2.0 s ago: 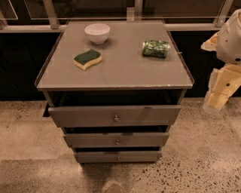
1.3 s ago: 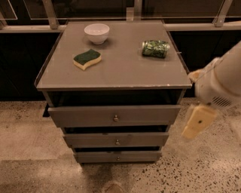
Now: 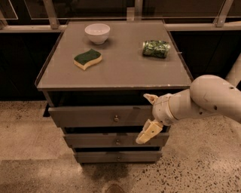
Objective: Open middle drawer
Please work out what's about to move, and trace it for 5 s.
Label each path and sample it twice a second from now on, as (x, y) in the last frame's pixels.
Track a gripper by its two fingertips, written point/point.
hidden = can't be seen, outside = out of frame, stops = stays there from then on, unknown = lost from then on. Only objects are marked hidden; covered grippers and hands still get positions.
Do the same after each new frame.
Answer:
robot gripper: (144, 95)/(138, 142) (145, 113)/(134, 153) (146, 131)/(130, 165) (142, 137)/(132, 159) (139, 142)/(135, 152) (137, 145)/(137, 148) (141, 144)/(139, 147) (143, 142)/(141, 145) (143, 135)/(142, 137) (144, 129)/(142, 131) (143, 126)/(141, 128)

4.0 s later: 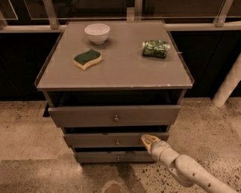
grey drawer with metal knob: (116, 138) (116, 138) (116, 138) (116, 139) (116, 139) (116, 141) (116, 144) (116, 147) (116, 149) (115, 151) (115, 153)
robot gripper: (143, 135)/(142, 137) (144, 129)/(142, 131) (143, 126)/(141, 128) (142, 126)/(140, 128) (141, 127)/(140, 129) (142, 128)/(141, 129) (142, 131)/(140, 133) (141, 138)/(139, 140) (140, 145)/(139, 147) (140, 149)/(139, 152) (140, 154)/(139, 157)

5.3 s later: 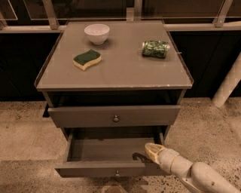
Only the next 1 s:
robot gripper: (146, 144)/(145, 146) (157, 133)/(155, 134) (156, 131)/(154, 133)

